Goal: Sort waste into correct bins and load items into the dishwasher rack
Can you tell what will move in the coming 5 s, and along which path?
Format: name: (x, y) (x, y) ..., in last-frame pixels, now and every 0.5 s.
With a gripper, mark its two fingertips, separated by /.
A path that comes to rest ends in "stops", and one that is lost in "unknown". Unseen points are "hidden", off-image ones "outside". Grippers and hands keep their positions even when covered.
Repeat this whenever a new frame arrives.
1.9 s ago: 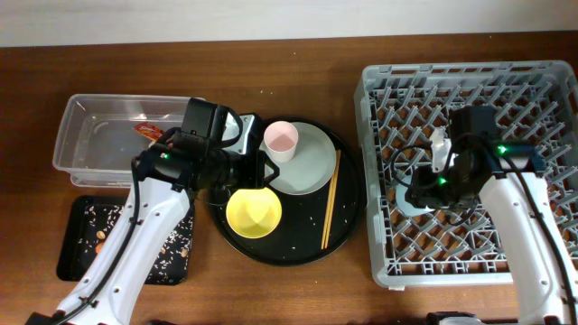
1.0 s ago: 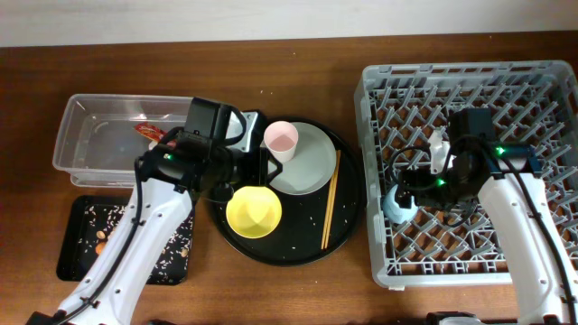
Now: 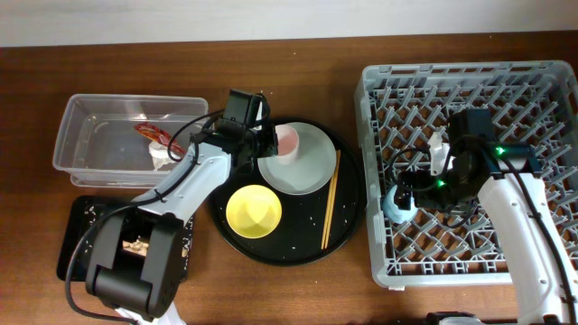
pink cup: (284, 144) (308, 154) (332, 164) (342, 166) (342, 165) (340, 164) (346, 157) (351, 151) (352, 149) (358, 147) (382, 143)
robot's left gripper: (269, 140)/(271, 140) (271, 137)/(271, 137) (317, 150)/(317, 150) (331, 155)/(331, 155) (331, 155)/(331, 155) (330, 156)/(330, 156) (329, 158)/(329, 158) (329, 159)/(329, 160) (333, 159)/(334, 160) (302, 138)/(307, 138) (271, 160)/(285, 156)
robot's right gripper: (395, 199)/(439, 204) (401, 184)/(446, 189) (366, 184)/(382, 163) (354, 193)/(364, 170) (342, 203)/(350, 178) (339, 193)/(343, 173) (344, 181)/(347, 163) (353, 171)/(357, 154) (353, 165)/(357, 148) (358, 163)/(368, 150) (401, 141)/(426, 139)

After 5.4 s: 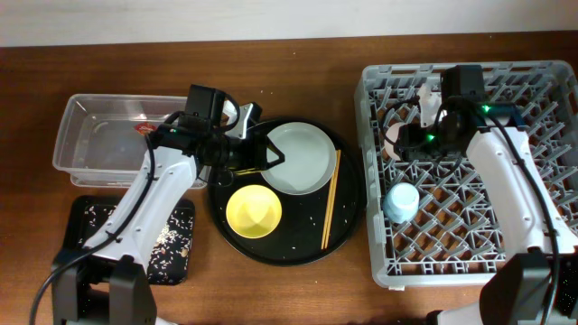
pink cup: (402, 141) (402, 141) (394, 161) stops
grey plate: (296, 159) (296, 159) (296, 159) (296, 159) (296, 159) (296, 159) (296, 159) (295, 159) (292, 161) (292, 161) (361, 113)
robot's left gripper: (269, 161)/(284, 158) (268, 161)/(284, 158) (268, 161)/(284, 158) (261, 164)/(277, 162) (228, 150)/(249, 147) (178, 120)/(224, 115) stops
robot's right gripper: (397, 148)/(421, 147) (396, 150)/(422, 149) (390, 151)/(427, 151) (382, 150)/(421, 150) (322, 170)/(340, 163) (313, 147)/(329, 142) (319, 142)/(333, 138) (322, 149)/(332, 146) (317, 150)/(326, 147) (323, 155)/(323, 154) (390, 90)/(390, 90)

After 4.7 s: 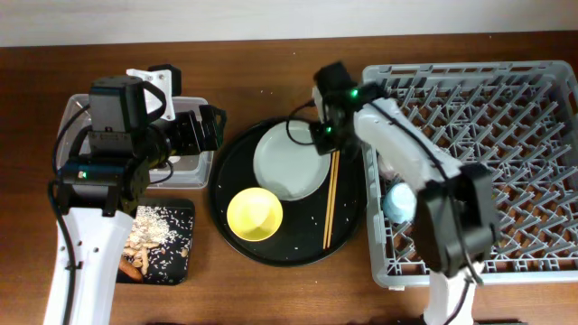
grey plate: (292, 161) (401, 98) (484, 104) (473, 113) (461, 122) (463, 123) stops
robot's right gripper: (325, 144)/(325, 144) (478, 70)/(479, 70) (537, 87)/(537, 87) (506, 87)/(506, 87) (469, 91)/(503, 82) (360, 138)/(396, 137) (343, 190)/(367, 183) (362, 205)/(413, 204) (320, 181)/(328, 182) (324, 180)/(333, 181) (320, 185)/(330, 187)

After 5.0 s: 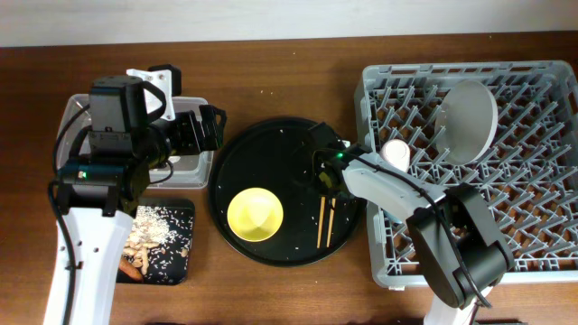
wooden chopstick: (323, 199) (326, 200) (376, 188) (424, 177) (432, 175) stops
wooden chopstick: (333, 199) (332, 200) (332, 200) (332, 200) (332, 200) (332, 200) (332, 200) (332, 200) (339, 197) (387, 177) (435, 157)
robot's right gripper: (320, 185)/(330, 187) (328, 188)/(329, 188) (357, 166)/(357, 166) (435, 139)/(435, 139) (428, 141)/(443, 139) (350, 158)/(369, 162) (309, 183)/(323, 183) (323, 184)/(335, 186) (333, 190)/(343, 193) (342, 194)/(342, 194) (425, 134)/(425, 134)

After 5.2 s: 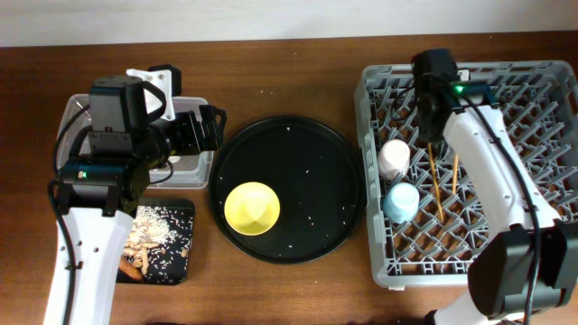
wooden chopstick: (457, 147) (441, 151) (428, 161) stops
yellow bowl: (252, 209) (252, 209) (252, 209) (252, 209) (252, 209) (252, 209) (252, 209) (264, 216) (365, 180) (433, 166) (454, 179)
robot's right gripper: (456, 128)/(457, 128) (440, 128)/(440, 128) (403, 133)/(424, 132) (282, 199)/(297, 191) (232, 239)/(244, 220) (226, 243)/(238, 226) (234, 239)/(240, 231) (246, 238)/(246, 237) (342, 180)/(342, 180) (455, 162)/(455, 162) (454, 164)/(454, 164)

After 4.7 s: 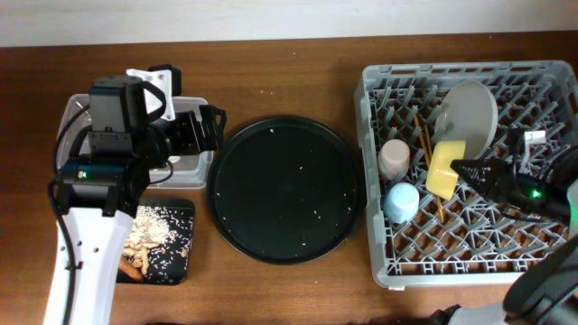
yellow bowl: (445, 169) (460, 185) (465, 216) stops
robot's right gripper: (454, 161)/(454, 161) (481, 169)/(480, 171) (512, 178)/(514, 191) (409, 159)/(427, 159) (375, 163)/(419, 160) (405, 164)/(460, 156) (458, 270)/(525, 257) (407, 193)/(458, 182) (395, 202)/(441, 194) (400, 201)/(447, 193) (400, 201)/(447, 193)

